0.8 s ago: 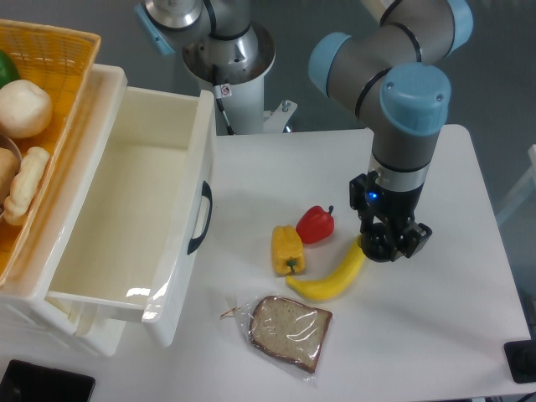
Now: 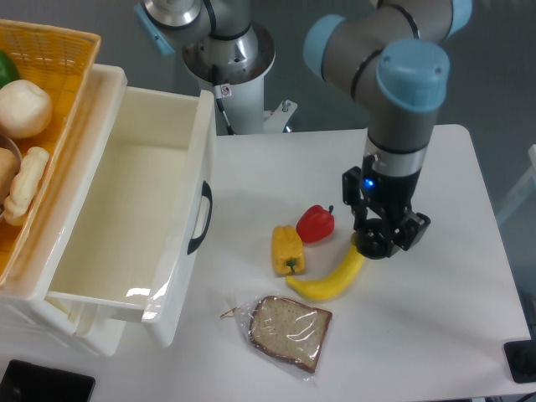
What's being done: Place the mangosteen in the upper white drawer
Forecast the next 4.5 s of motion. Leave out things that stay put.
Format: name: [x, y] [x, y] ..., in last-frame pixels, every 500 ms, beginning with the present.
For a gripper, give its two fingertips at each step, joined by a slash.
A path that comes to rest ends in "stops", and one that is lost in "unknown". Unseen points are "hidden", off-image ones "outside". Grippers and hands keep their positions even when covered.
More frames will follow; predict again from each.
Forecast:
dark purple mangosteen: [374, 240] [314, 215] [233, 188] [158, 174] [141, 183] [147, 193] [147, 213] [141, 249] [145, 275] [147, 287]
gripper: [380, 249]/[372, 241] [330, 232]/[316, 221] [235, 191]/[226, 183] [152, 175]/[146, 165] [144, 193]/[140, 182] [153, 205]/[147, 186] [158, 214]/[149, 176] [155, 212]/[143, 169] [284, 202]/[246, 168] [377, 222]/[331, 194]

